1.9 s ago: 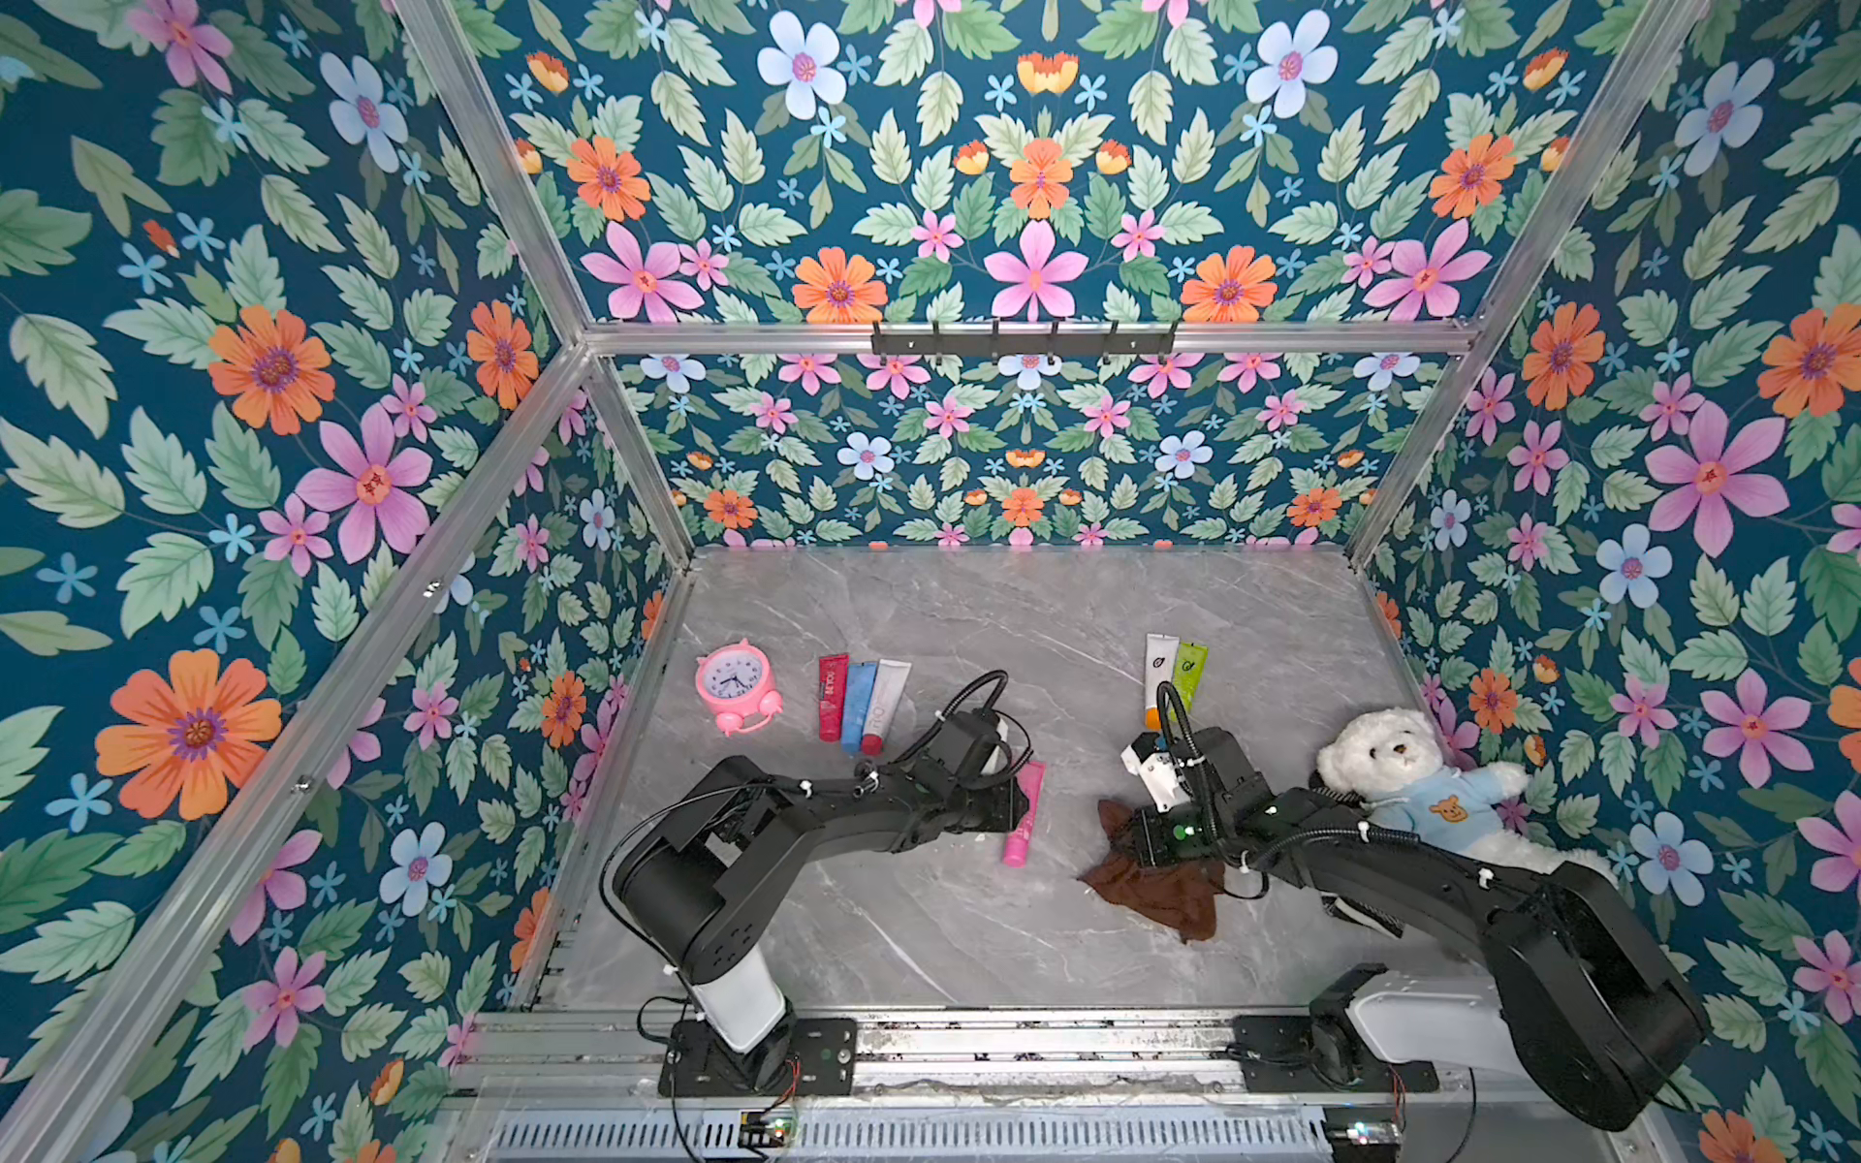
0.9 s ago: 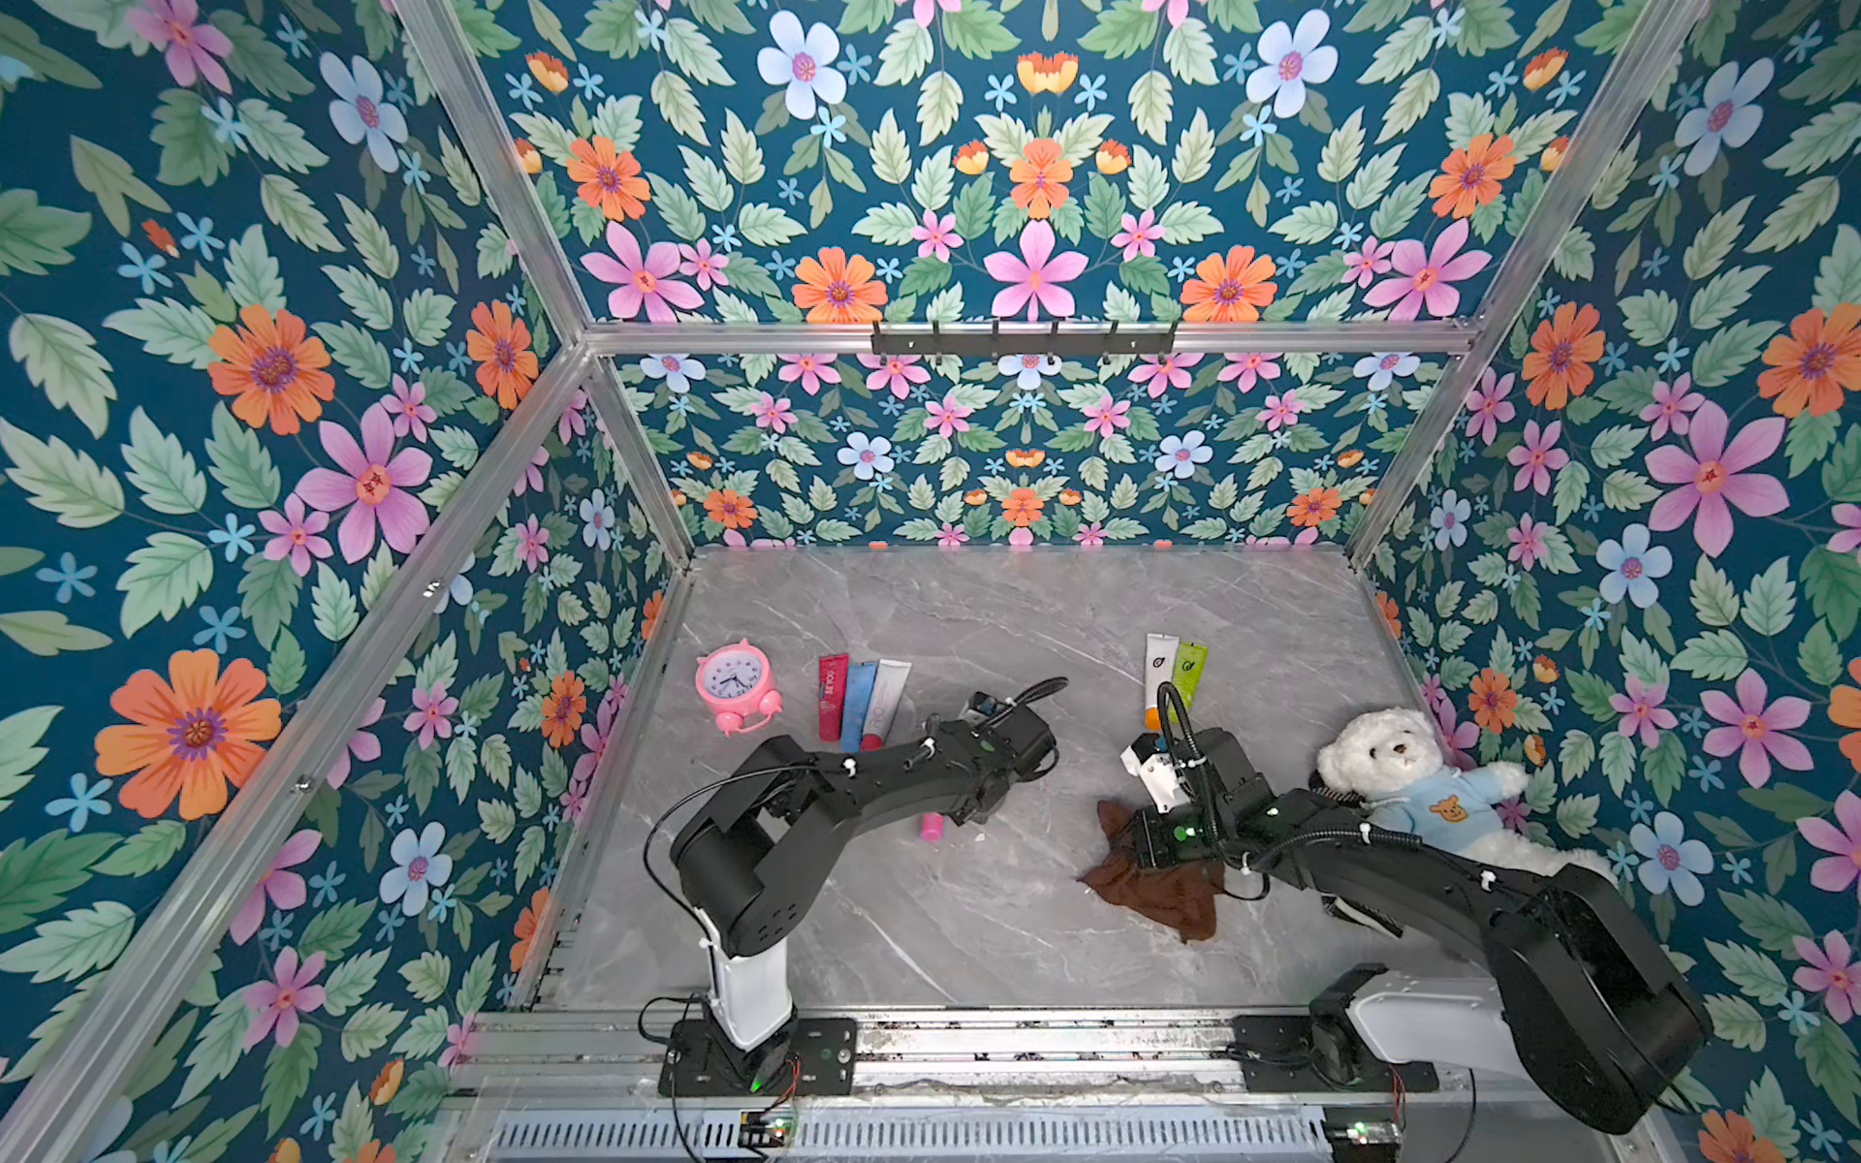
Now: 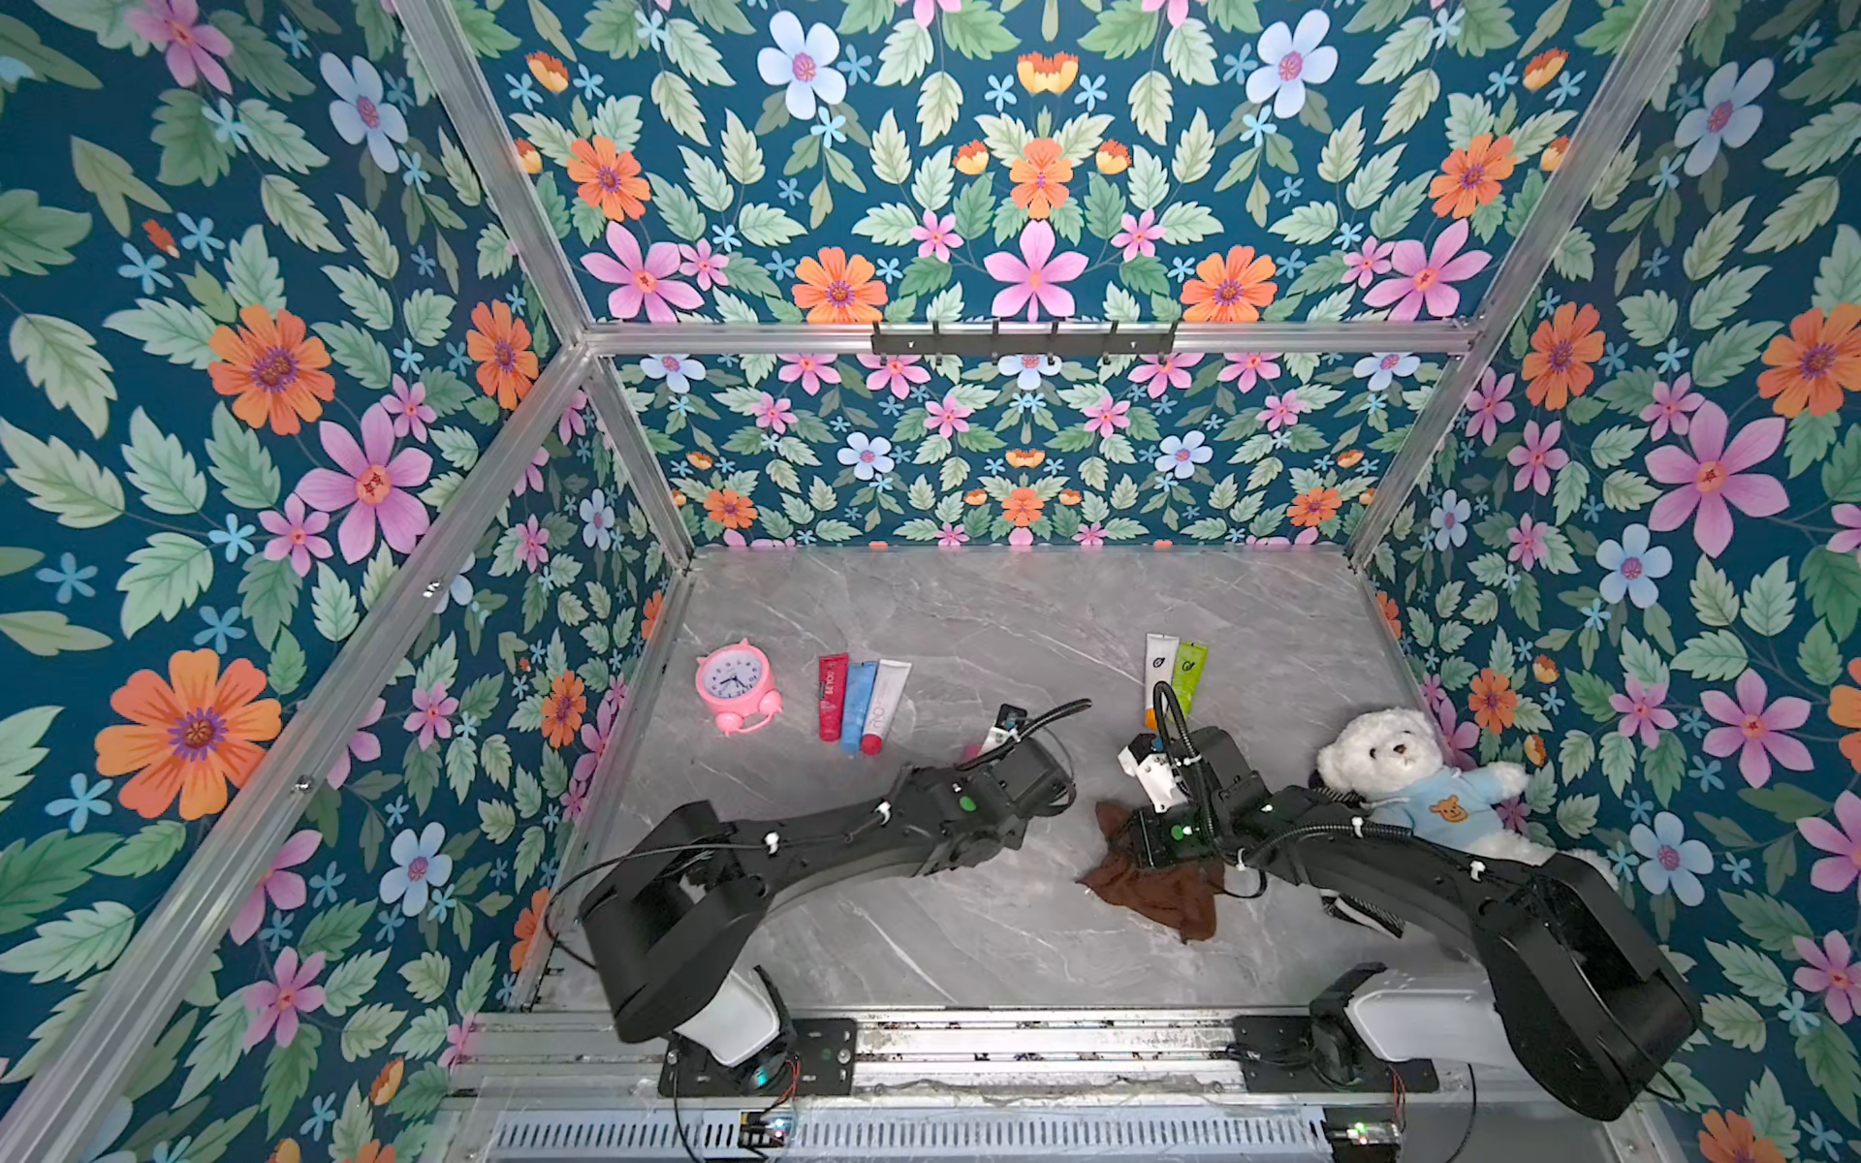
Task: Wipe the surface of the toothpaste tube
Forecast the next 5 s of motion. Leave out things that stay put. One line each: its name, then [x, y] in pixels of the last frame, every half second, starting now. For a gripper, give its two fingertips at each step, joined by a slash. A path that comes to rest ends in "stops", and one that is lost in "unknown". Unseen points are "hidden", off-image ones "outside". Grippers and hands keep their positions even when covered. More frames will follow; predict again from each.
pink toothpaste tube: [968, 791] [963, 802] [1006, 821] [1035, 833] stops
brown cloth: [1154, 872] [1154, 872] [1151, 863] [1144, 858] [1133, 858] [1125, 859] [1120, 862] stops
robot's left gripper: [970, 786]/[1010, 800] [928, 835]/[969, 843] [969, 844]/[982, 849] [1005, 871]/[1020, 883] stops
robot's right gripper: [1112, 842]/[1113, 842] [1111, 842]/[1112, 841] [1108, 831]/[1109, 831] [1067, 812]/[1068, 811] [1056, 828]/[1057, 827] [1037, 838]/[1038, 837] [1063, 817]/[1064, 817] [1039, 870]/[1040, 870] [1066, 808]/[1068, 808] [1059, 830]/[1060, 829] [1040, 869]/[1041, 869]

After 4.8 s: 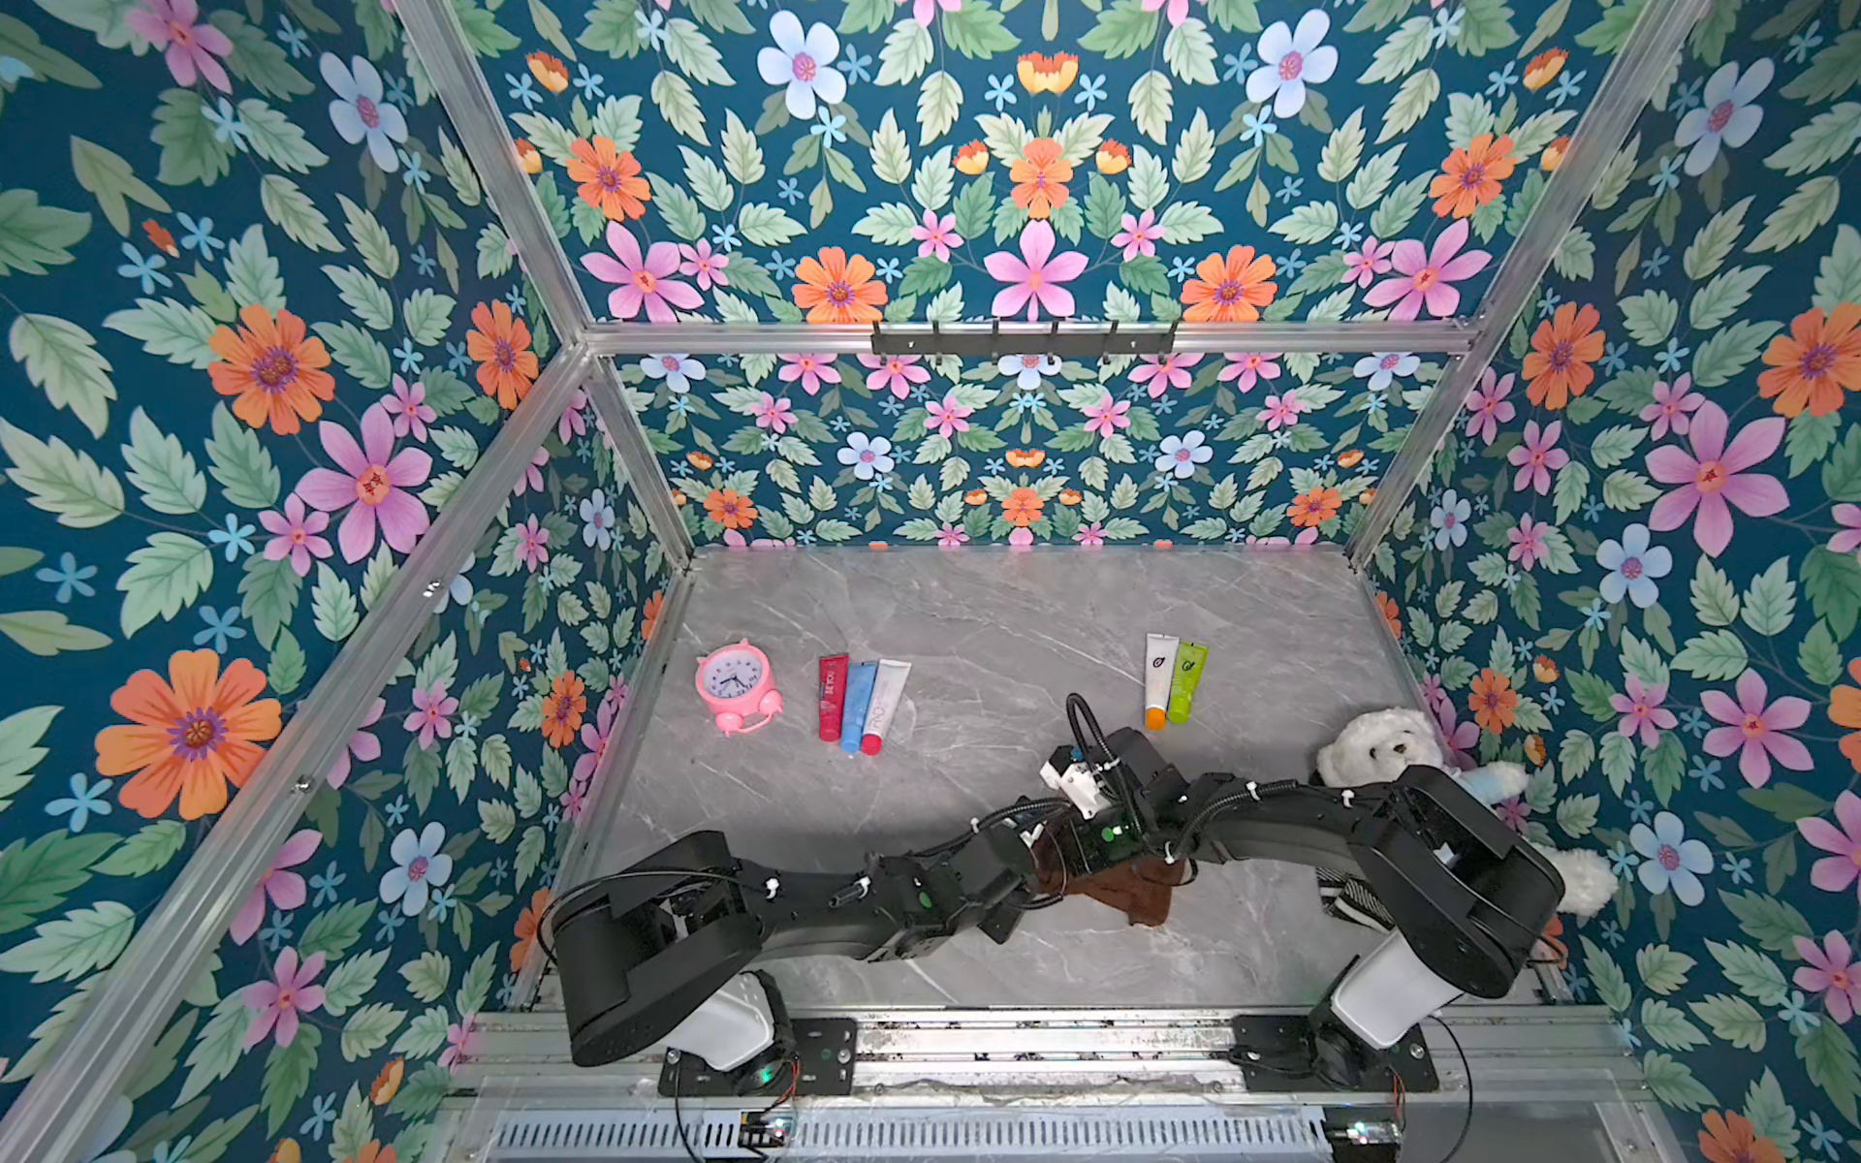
robot's right gripper: [1043, 862]/[1045, 861] [1064, 828]/[1066, 828] [1045, 829]/[1046, 829] [1039, 831]/[1041, 831] [1085, 823]/[1086, 823] [1041, 856]/[1042, 856] [1092, 821]/[1093, 821] [1051, 848]/[1053, 848] [1062, 826]/[1063, 826] [1059, 830]/[1060, 830] [1049, 841]/[1050, 841]

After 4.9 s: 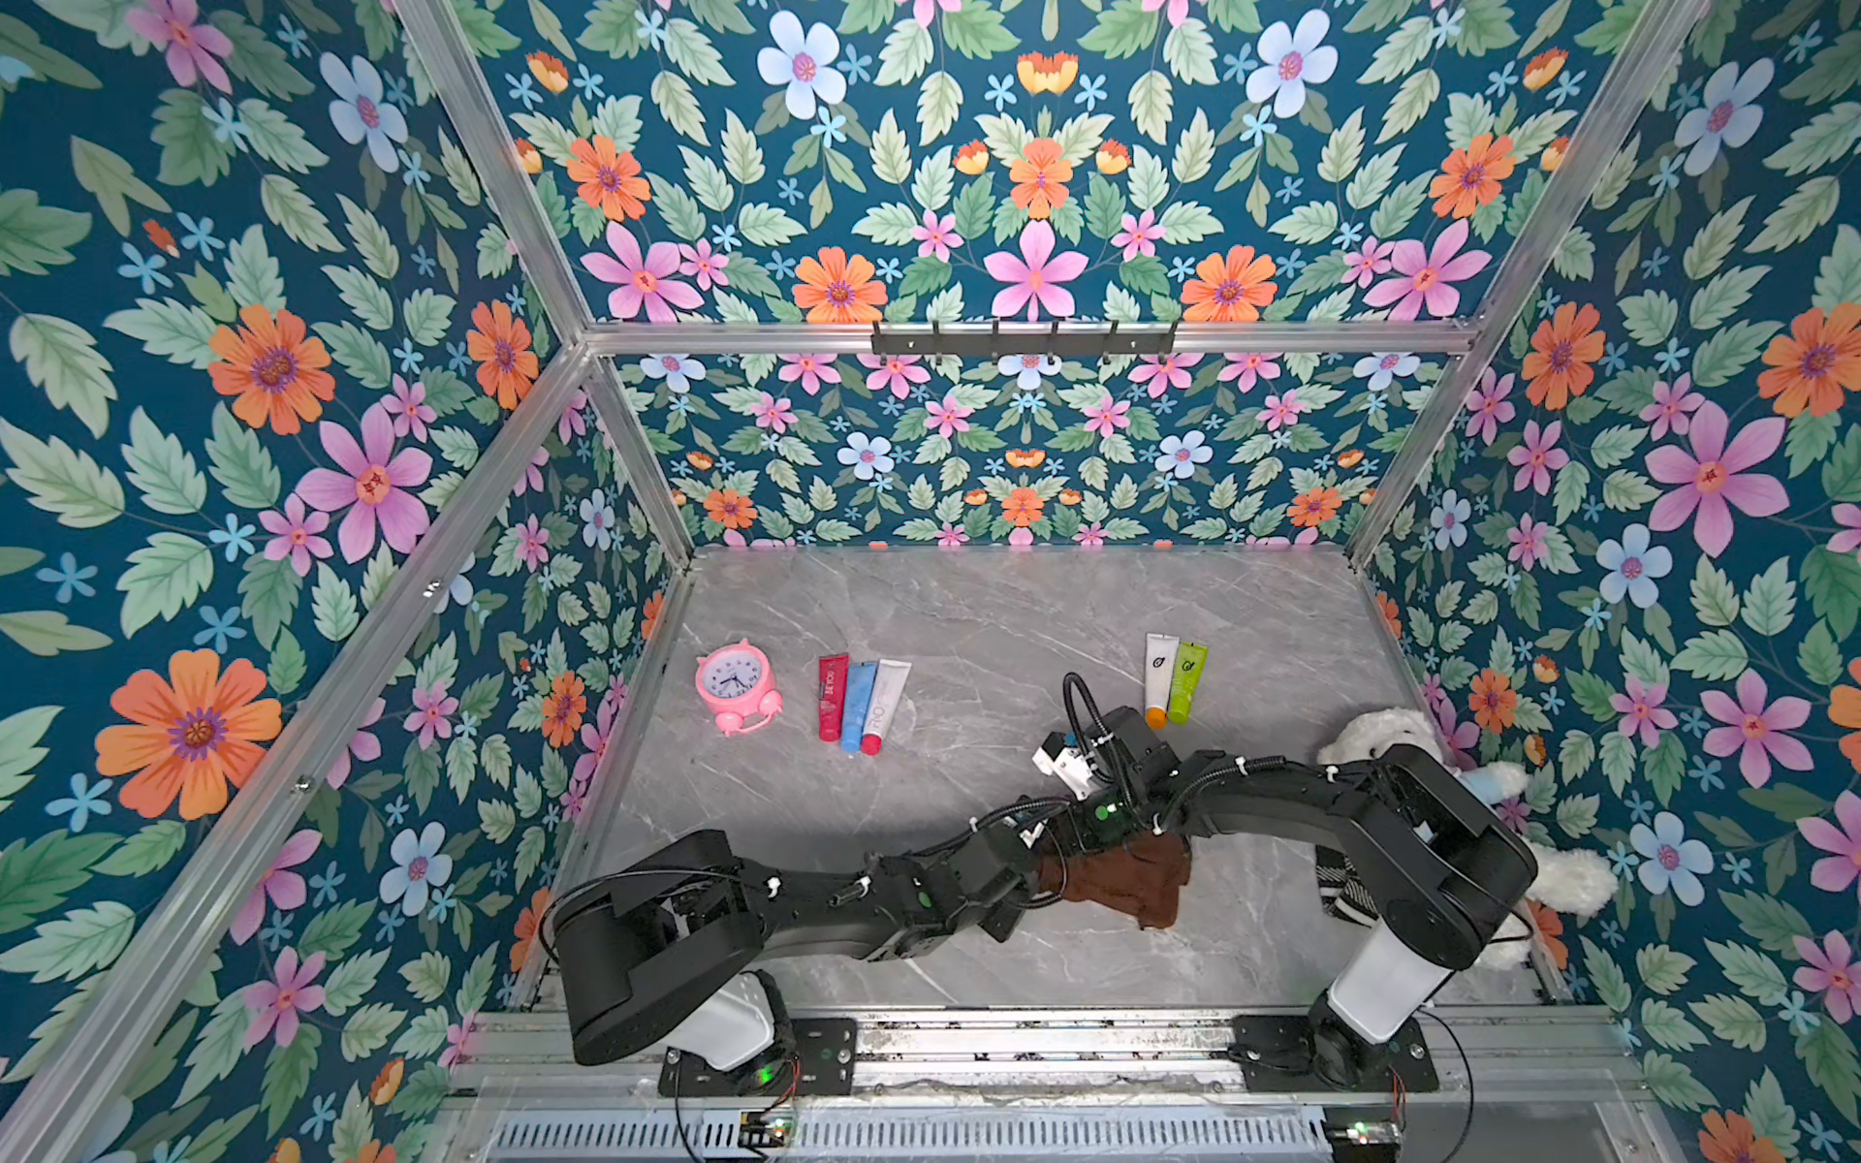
pink toothpaste tube: [1044, 837] [1041, 834] [1047, 823] [1035, 823] [1012, 788] [928, 730] [917, 715] stops
brown cloth: [1114, 864] [1137, 858] [1143, 869] stops
robot's left gripper: [1008, 872]/[1024, 884] [999, 865]/[1016, 877] [1026, 832]/[1067, 858] [1012, 848]/[1040, 865] [997, 814]/[1007, 817] [919, 747]/[930, 749] [899, 721]/[916, 725] [899, 693]/[938, 701] [985, 658]/[1048, 671] [1079, 659]/[1141, 673] [1107, 695]/[1162, 709]
robot's right gripper: [1036, 846]/[1037, 846] [1107, 827]/[1108, 826] [1128, 859]/[1129, 859] [1133, 866]/[1135, 866] [1133, 866]/[1134, 866] [1132, 867]/[1133, 867] [1131, 869]/[1132, 869] [1130, 869]/[1131, 868] [1148, 871]/[1150, 871] [1153, 888]/[1154, 888] [1152, 889]/[1153, 889]

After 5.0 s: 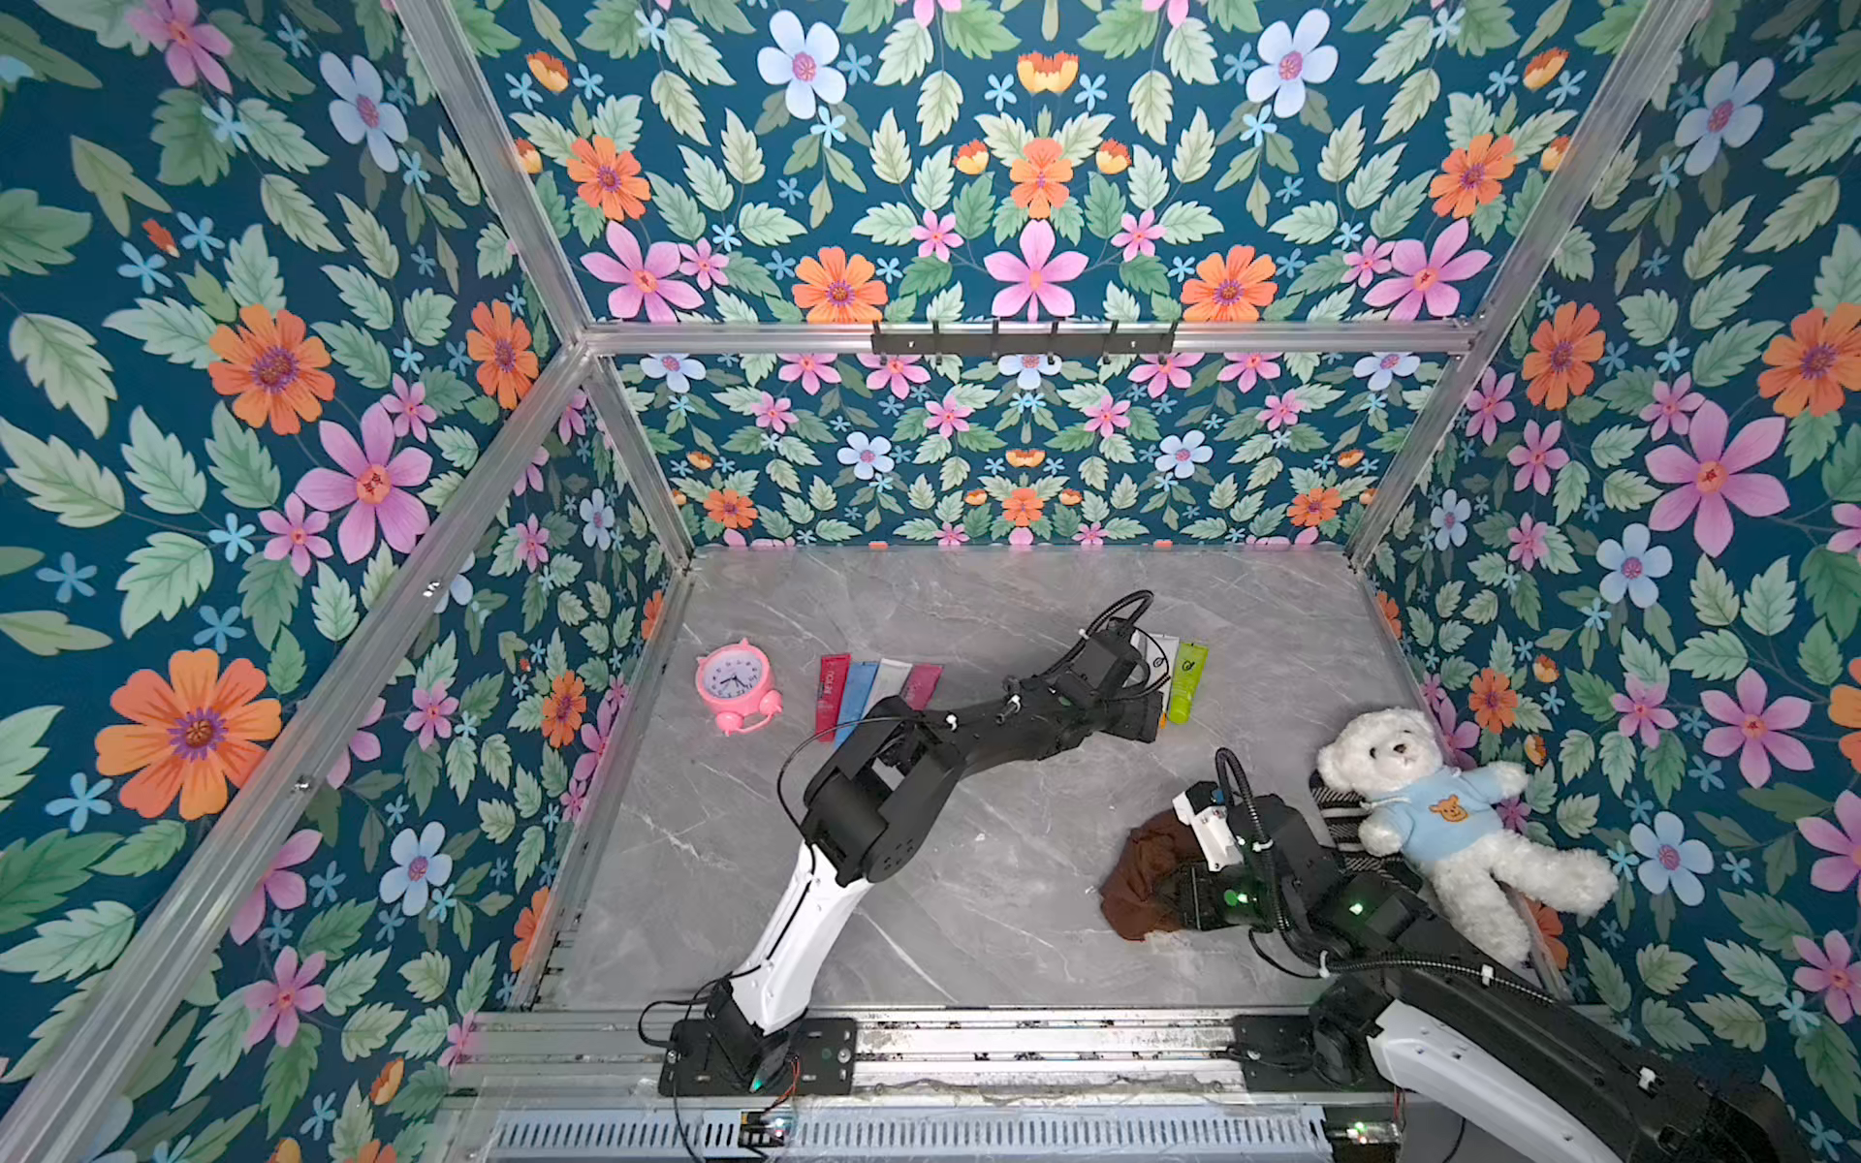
white tube with orange cap: [1157, 680] [1157, 680] [1157, 683] [1140, 695] [1056, 802] [1041, 817] [1026, 832] [1025, 836] [1026, 837] hidden hidden
brown cloth: [1154, 875] [1154, 875] [1154, 875] [1157, 875] [1157, 861] [1141, 853] [1126, 845] [1120, 840] [1117, 835] [1115, 843] [1114, 855]
robot's left gripper: [1107, 695]/[1162, 709] [1128, 701]/[1172, 714] [1134, 701]/[1159, 709] [1121, 714]/[1134, 718] [1030, 820]/[1045, 829] [988, 856]/[1020, 878] [1002, 857]/[1016, 866] [1005, 853]/[1020, 864] [1009, 856]/[1025, 867] [1022, 859]/[1037, 871] [1024, 860]/[1039, 872]
robot's right gripper: [1152, 889]/[1153, 889] [1152, 890]/[1153, 890] [1152, 890]/[1153, 890] [1153, 885]/[1155, 885] [1161, 832]/[1163, 832] [1099, 786]/[1100, 786] [1067, 800]/[1069, 800] [1055, 816]/[1057, 816] [1059, 796]/[1060, 796] [1066, 802]/[1067, 802] [1060, 865]/[1062, 865]

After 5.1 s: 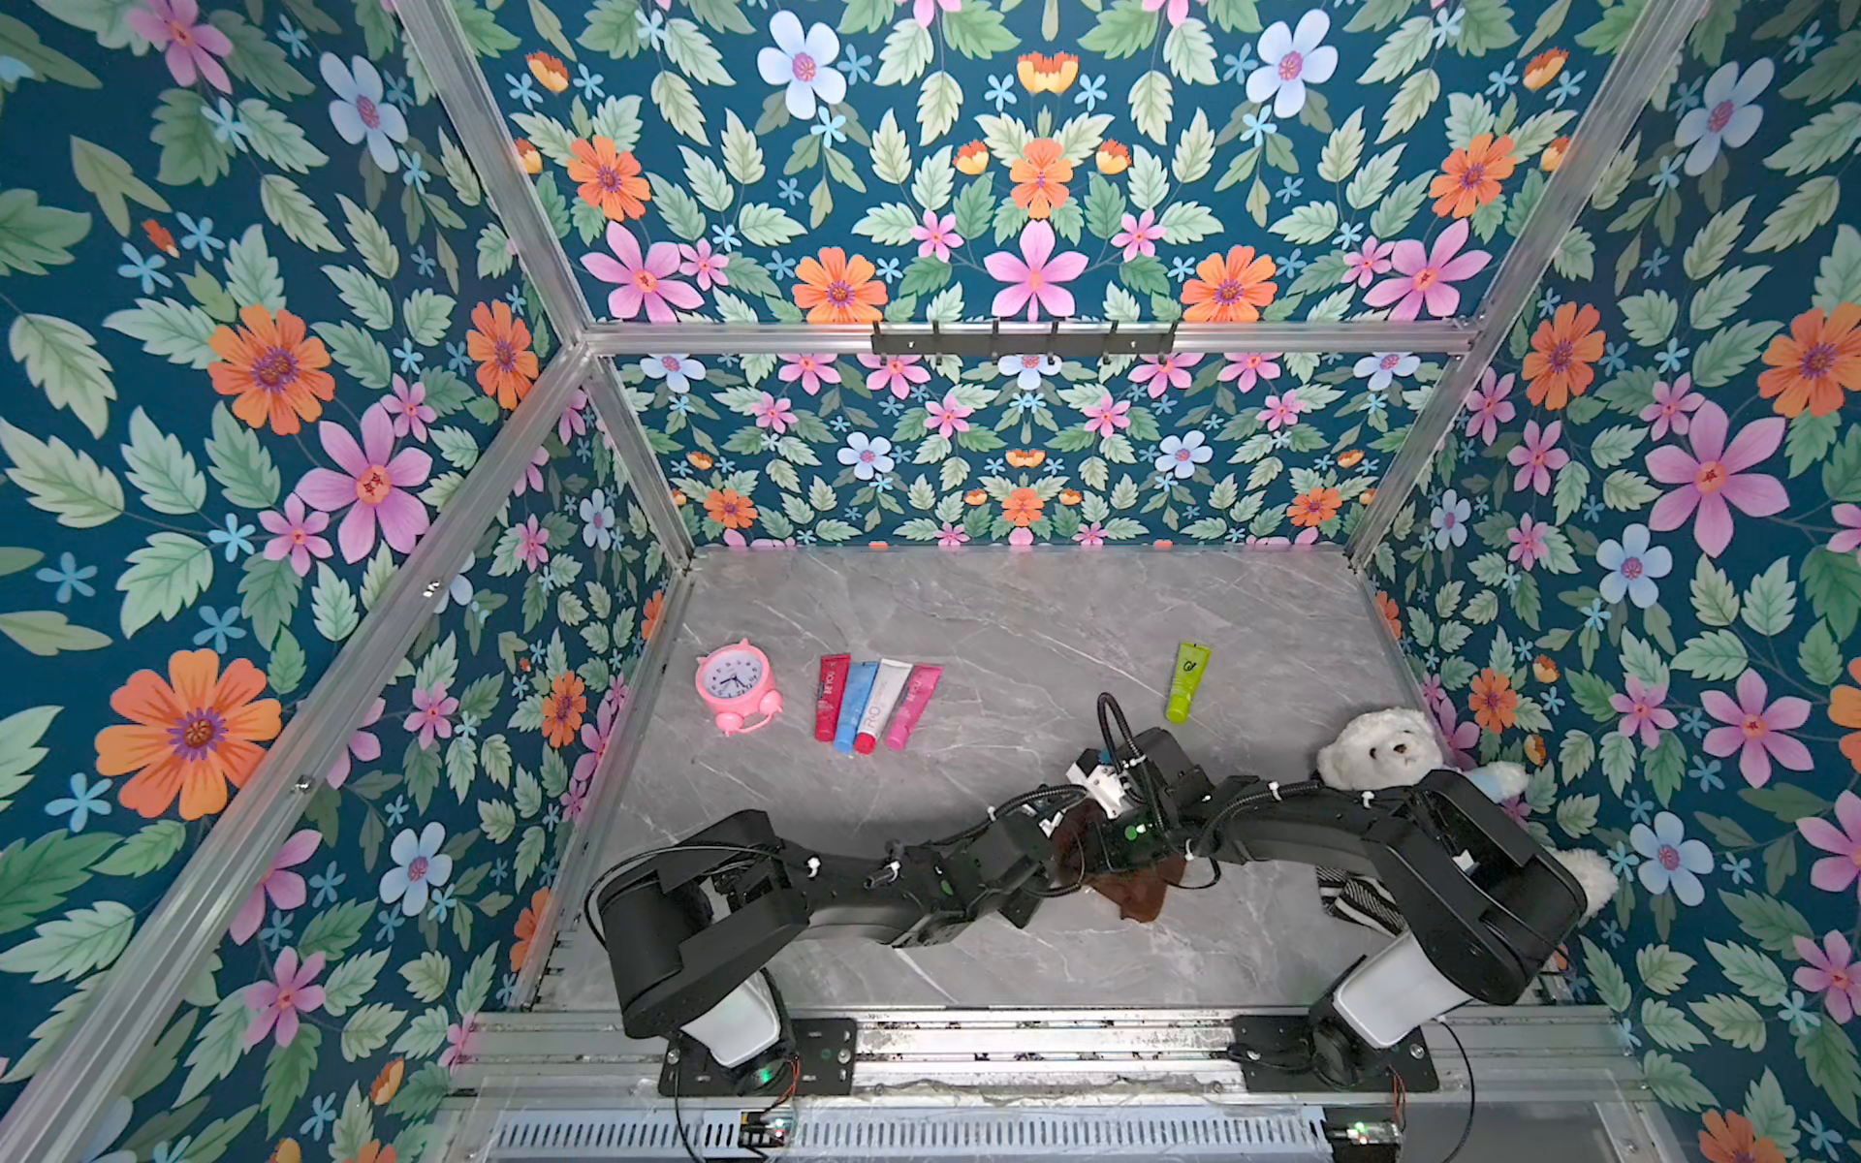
brown cloth: [1114, 858] [1134, 840] [1134, 846] [1134, 846] [1131, 846] [1131, 846] [1132, 845] [1137, 843] [1149, 839] stops
robot's left gripper: [1024, 860]/[1039, 872] [1033, 863]/[1048, 875] [1032, 863]/[1047, 876] [1029, 864]/[1044, 877] [1027, 863]/[1043, 876] [1029, 864]/[1044, 877] [1028, 864]/[1043, 877] [1027, 866]/[1042, 878] [1027, 866]/[1042, 878] [1007, 867]/[1023, 878] [1019, 807]/[1065, 824]
robot's right gripper: [1065, 861]/[1066, 861] [1074, 803]/[1075, 802] [1087, 826]/[1088, 826] [1065, 825]/[1066, 825] [1065, 809]/[1066, 809] [1066, 815]/[1068, 815] [1076, 808]/[1077, 808] [1072, 807]/[1073, 807] [1070, 812]/[1071, 812] [1129, 806]/[1130, 806] [1133, 823]/[1134, 823]

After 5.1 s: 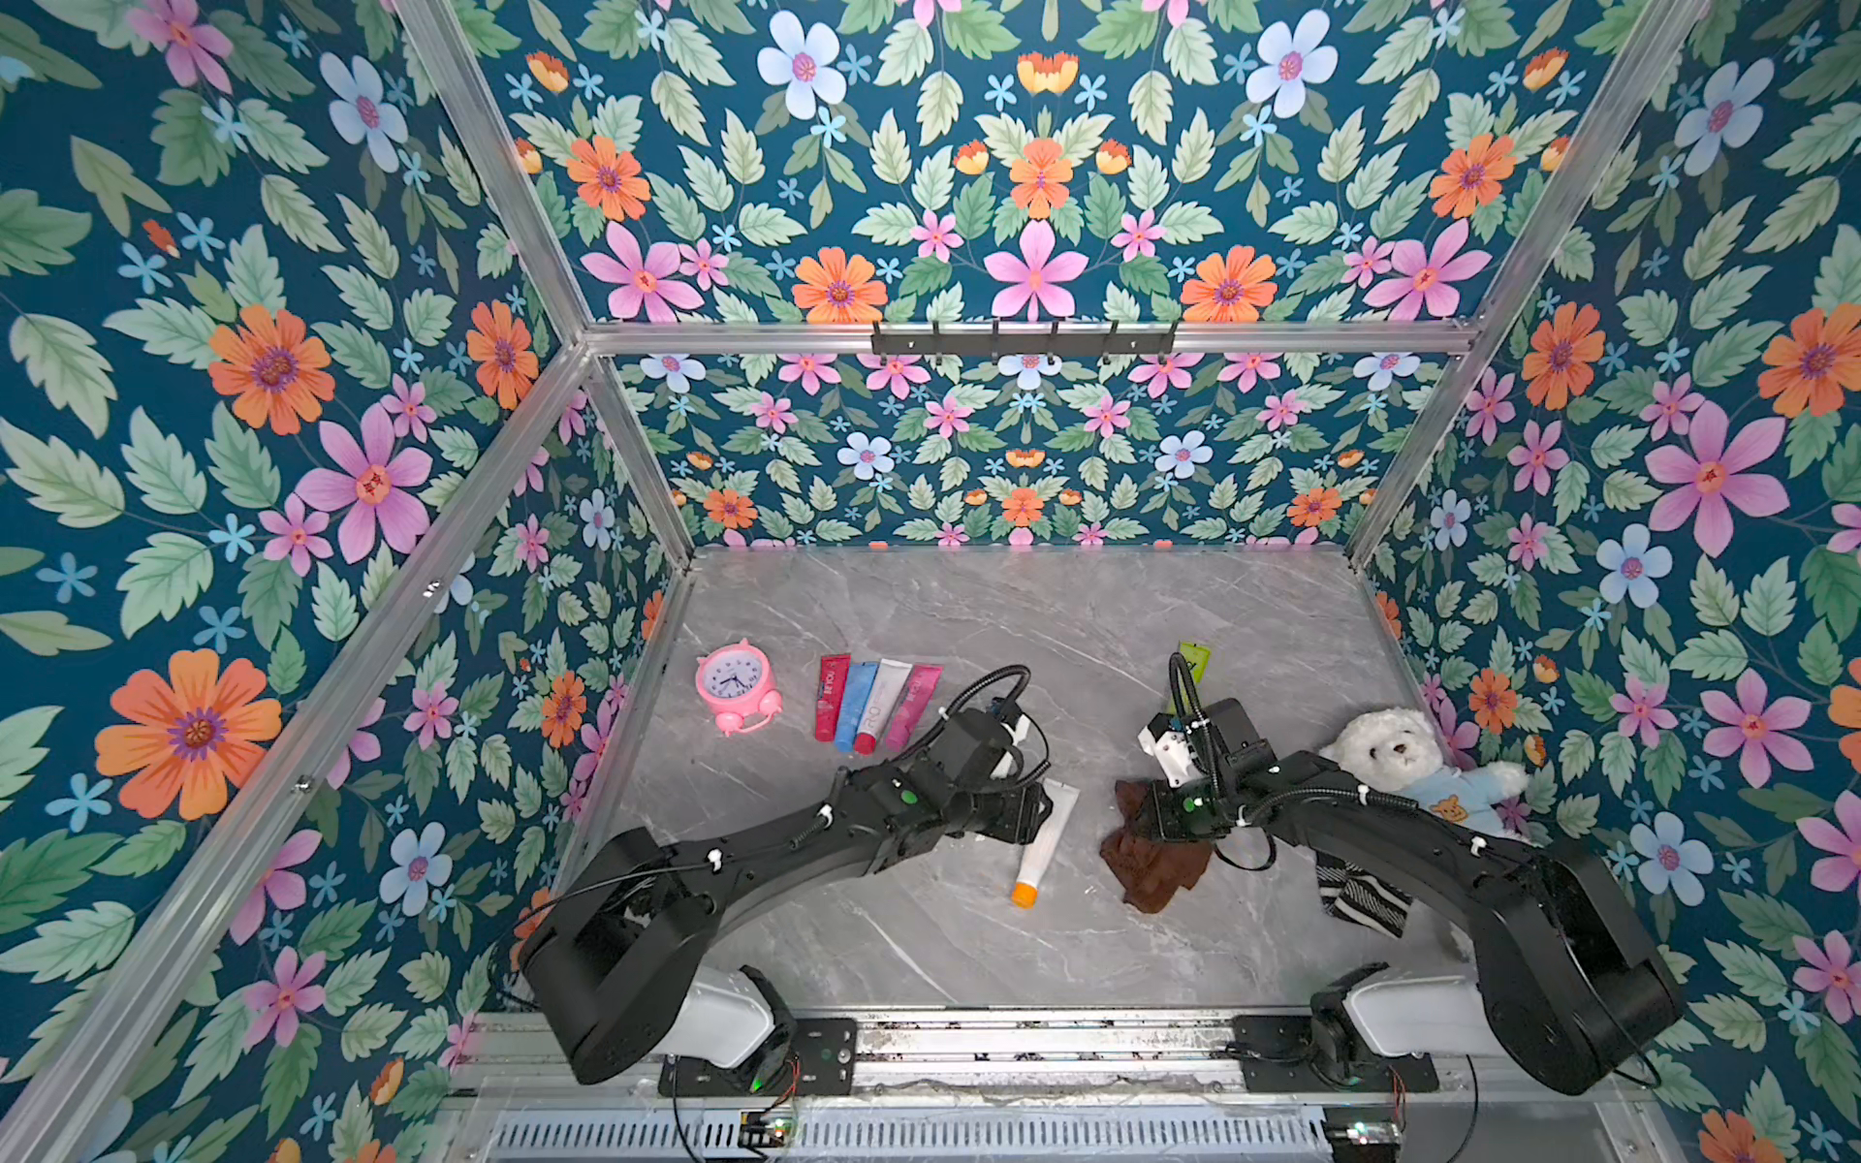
white tube with orange cap: [1041, 843] [1041, 843] [1044, 840] [1000, 808] [953, 786] [986, 791] [977, 794] [974, 794] [989, 794] hidden hidden
robot's left gripper: [1013, 799]/[1053, 811] [1022, 840]/[1051, 845] [1030, 853]/[1049, 856] [996, 819]/[1003, 821] [921, 788]/[927, 790] [964, 800]/[988, 815] [926, 795]/[961, 801] [923, 809]/[963, 806] [946, 803]/[984, 802] [965, 806]/[1006, 812] [959, 839]/[982, 844]

